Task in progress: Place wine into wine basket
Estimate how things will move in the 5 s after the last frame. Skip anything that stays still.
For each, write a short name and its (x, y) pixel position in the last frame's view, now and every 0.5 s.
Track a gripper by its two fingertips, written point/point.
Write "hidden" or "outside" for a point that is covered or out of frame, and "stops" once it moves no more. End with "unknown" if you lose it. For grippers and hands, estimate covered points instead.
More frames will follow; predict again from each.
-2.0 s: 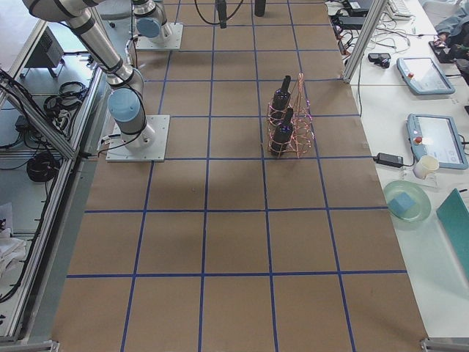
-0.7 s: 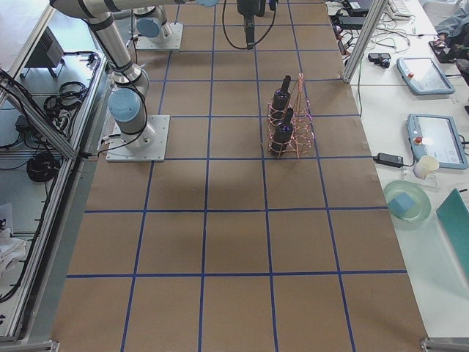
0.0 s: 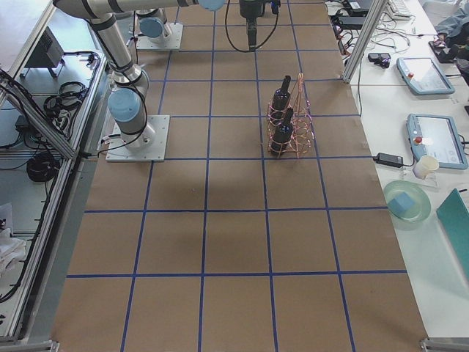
dark wine bottle: (259, 2) hidden hidden hidden hidden hidden hidden hidden hidden hidden (261, 16)
robot's right gripper: (252, 36)/(252, 52) (251, 38)/(251, 54) (254, 42)/(255, 57) (255, 46)/(255, 61) (258, 47)/(259, 62) (258, 49)/(259, 64) (256, 48)/(257, 63) (255, 43)/(256, 57) stops

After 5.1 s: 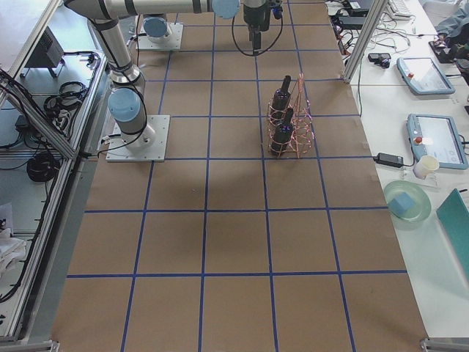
dark wine bottle: (261, 16) (251, 28) (240, 38) (230, 42) (228, 45) (226, 47) stops
robot's left gripper: outside (253, 10)/(253, 13) (239, 20)/(239, 23) (235, 21)/(234, 24) (232, 24)/(232, 28) (232, 27)/(232, 30) (233, 23)/(232, 30) (239, 10)/(239, 20) outside outside outside
robot's right gripper: (252, 41)/(255, 55) (251, 40)/(254, 54) (251, 40)/(254, 54) (252, 39)/(255, 53) (252, 39)/(255, 53) (252, 39)/(255, 53) (251, 39)/(254, 53) (249, 32)/(250, 46) (238, 19)/(238, 33) (227, 12)/(226, 24) (223, 14)/(221, 25)

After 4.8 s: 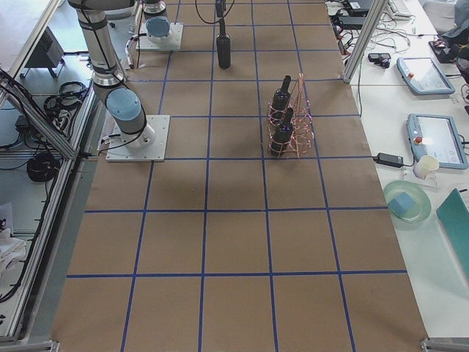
robot's right gripper: (224, 11)/(222, 23) (222, 18)/(220, 28) (221, 22)/(219, 31) (221, 27)/(221, 29) (222, 26)/(221, 28) (225, 23)/(224, 31) (226, 26)/(225, 32) (225, 29)/(225, 30) (226, 28)/(225, 31) (225, 24)/(225, 33) (224, 28)/(224, 33)

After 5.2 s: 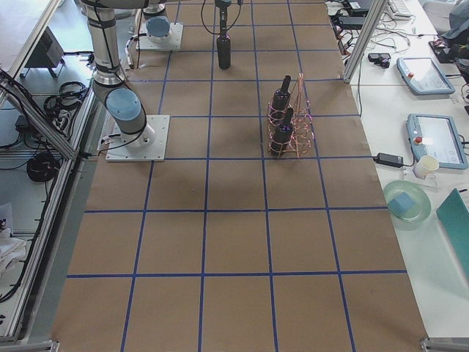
dark wine bottle: (224, 49) (228, 55) (233, 62) (250, 75) (269, 89) (275, 93) (281, 97) (286, 101) (286, 102) (285, 104) (283, 107)
robot's right gripper: (224, 29)/(224, 33) (229, 26)/(229, 30) (235, 36)/(236, 40) (248, 59)/(251, 64) (271, 64)/(275, 70) (286, 69)/(290, 74) (289, 77)/(294, 82) (287, 81)/(292, 86) (287, 80)/(292, 85) (283, 79)/(288, 84) (282, 80)/(287, 85)

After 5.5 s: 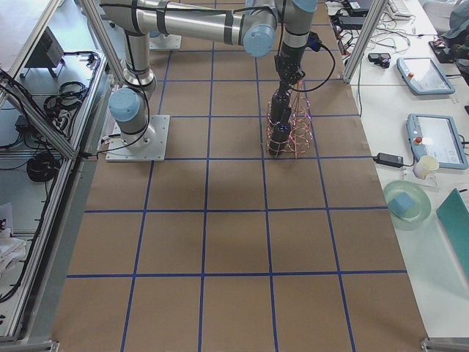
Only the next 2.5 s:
robot's right gripper: (282, 84)/(287, 89) (280, 87)/(287, 93) (274, 76)/(284, 86) (252, 45)/(258, 59) (240, 27)/(241, 41) (242, 30)/(243, 42)

